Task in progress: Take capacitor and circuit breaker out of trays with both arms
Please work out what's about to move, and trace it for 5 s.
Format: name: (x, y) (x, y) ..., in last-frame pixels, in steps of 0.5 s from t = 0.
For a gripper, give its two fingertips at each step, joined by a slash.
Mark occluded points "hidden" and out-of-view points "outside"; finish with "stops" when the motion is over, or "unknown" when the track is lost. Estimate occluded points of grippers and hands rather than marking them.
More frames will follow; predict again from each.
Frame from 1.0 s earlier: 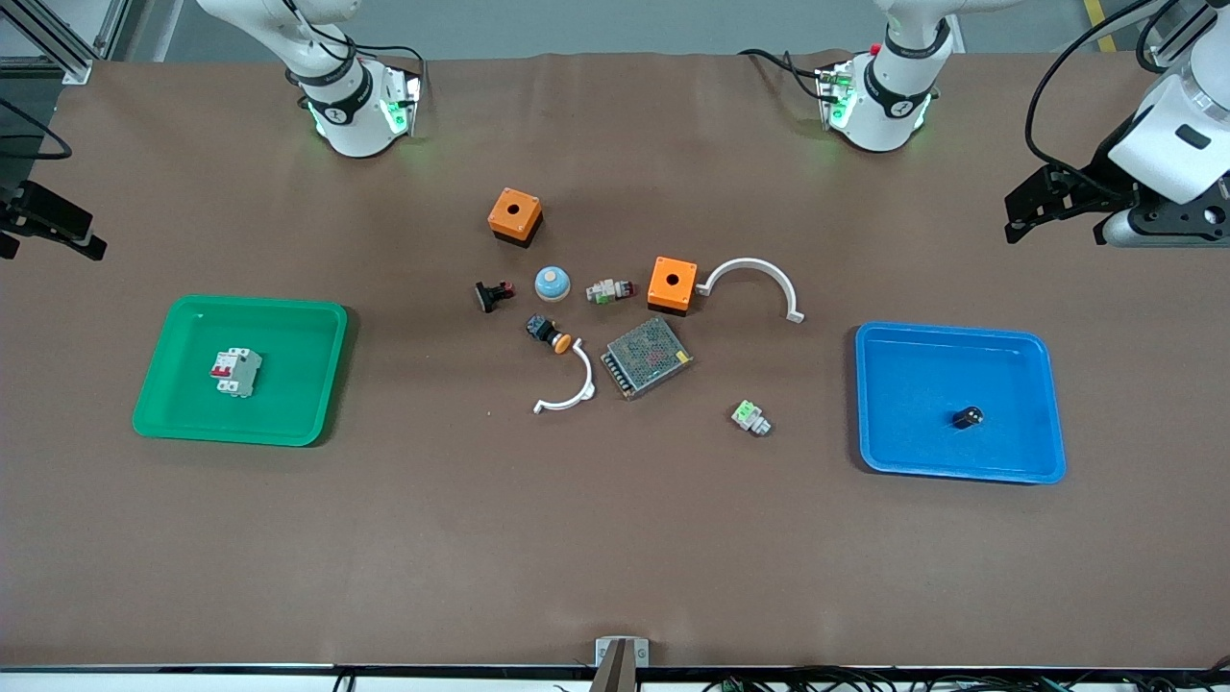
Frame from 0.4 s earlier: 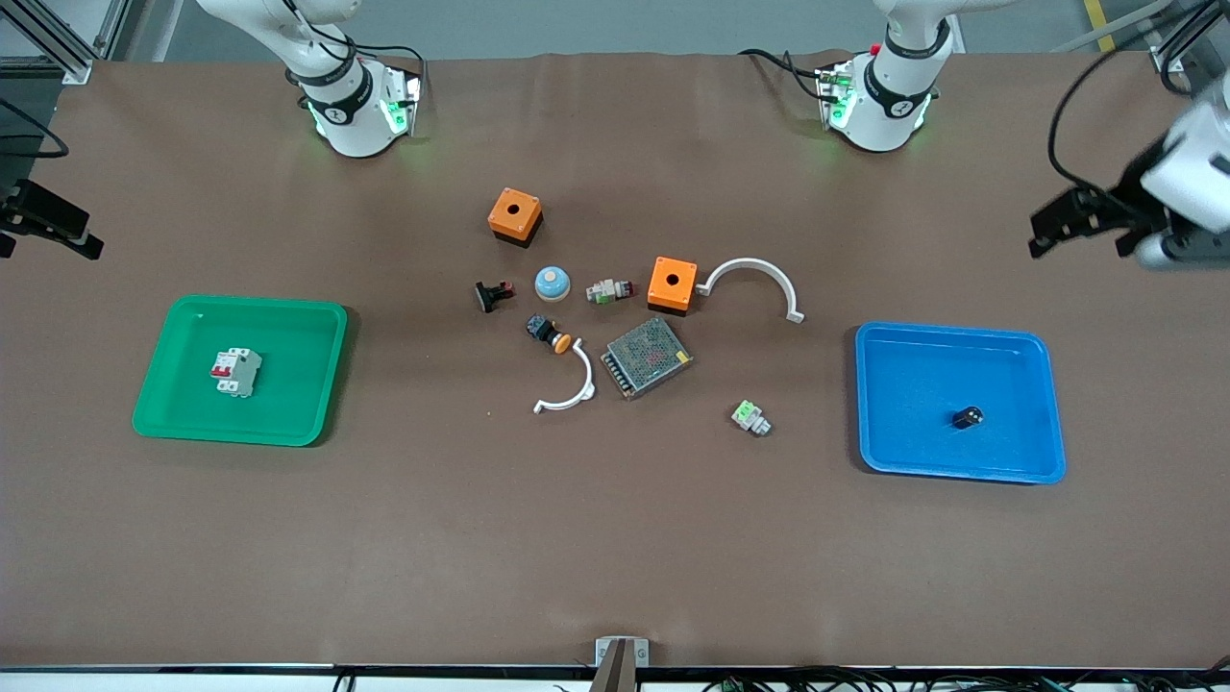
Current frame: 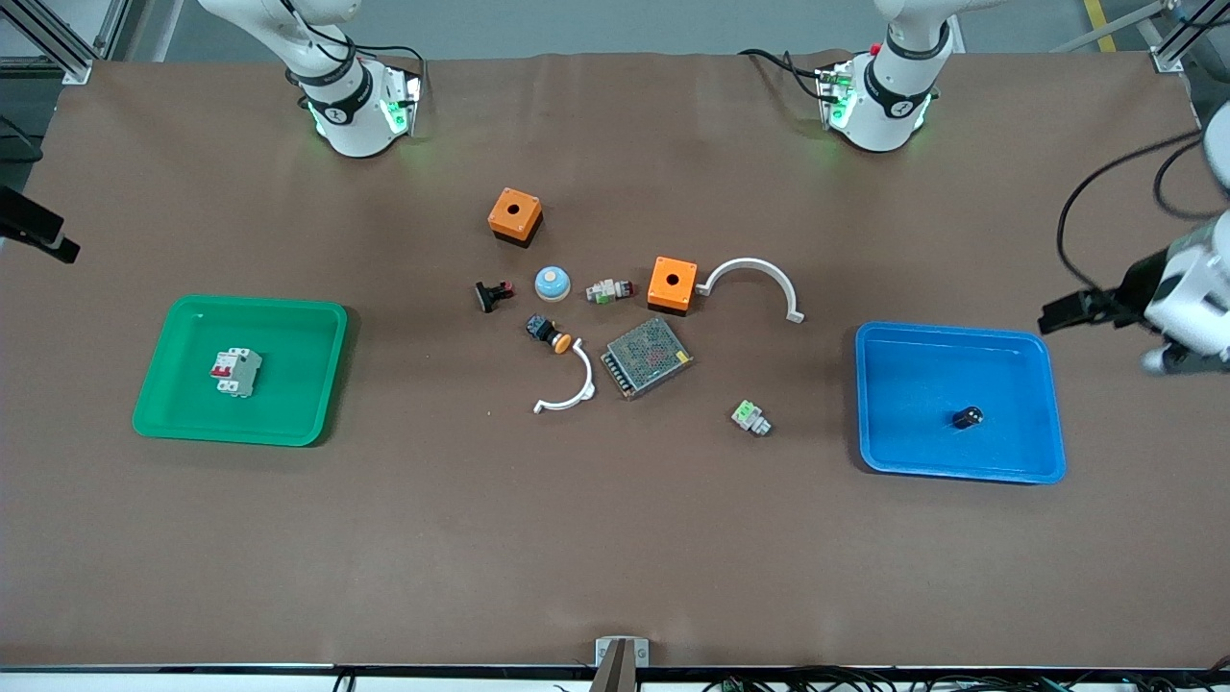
small black capacitor: (967, 417) (967, 417) (967, 417) (967, 417) (967, 417) (967, 417) (946, 413) (849, 389) (745, 344) stops
white and red circuit breaker: (236, 371) (236, 371) (236, 371) (236, 371) (236, 371) (236, 371) (236, 371) (236, 371) (239, 370) (279, 361) (397, 377)
robot's left gripper: (1042, 331)/(1108, 324) (983, 379)/(1038, 374) (960, 404)/(1008, 399) (952, 414)/(994, 410) (955, 420)/(992, 416) (961, 420)/(979, 419) (950, 422)/(969, 420) (847, 398)/(865, 395) (749, 347)/(767, 343) (734, 339)/(751, 334) (738, 351)/(761, 342)
robot's right gripper: outside/(74, 259) (49, 319)/(118, 327) (65, 322)/(127, 332) (148, 351)/(202, 355) (175, 369)/(226, 371) (197, 376)/(244, 375) (209, 373)/(245, 372) (214, 372)/(244, 371) (218, 371)/(238, 370) (239, 358)/(262, 359) (385, 375)/(408, 376)

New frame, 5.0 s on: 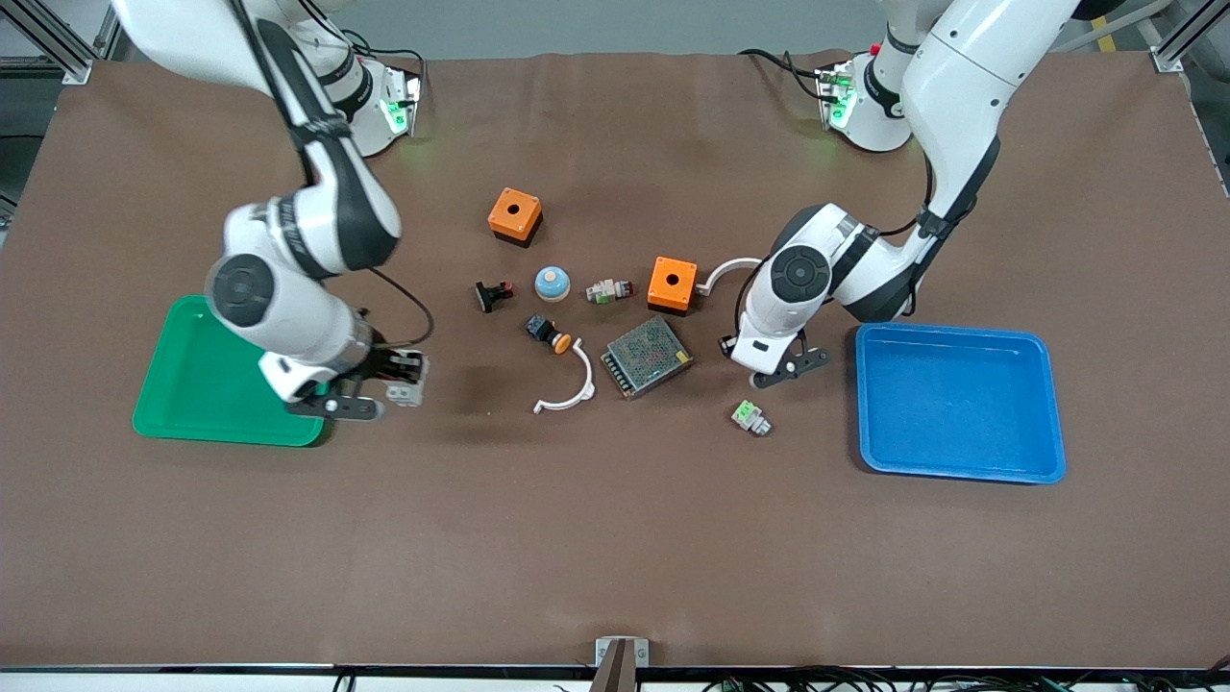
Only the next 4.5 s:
white and red circuit breaker: (406, 379) (469, 389) (487, 390) (500, 389) stops
robot's left gripper: (737, 352)/(762, 342) (785, 394)/(836, 369) (910, 432)/(969, 410) (1009, 390)/(1081, 370) (1061, 324)/(1138, 316) (1040, 272)/(1117, 266) (1015, 253)/(1093, 250) stops
robot's right gripper: (392, 377)/(415, 378) (457, 385)/(479, 387) (476, 387)/(497, 390) (489, 383)/(510, 387) (487, 386)/(515, 390) (454, 389)/(505, 399) (311, 343)/(372, 348) (143, 307)/(216, 296) (68, 304)/(148, 289) (19, 299)/(103, 289)

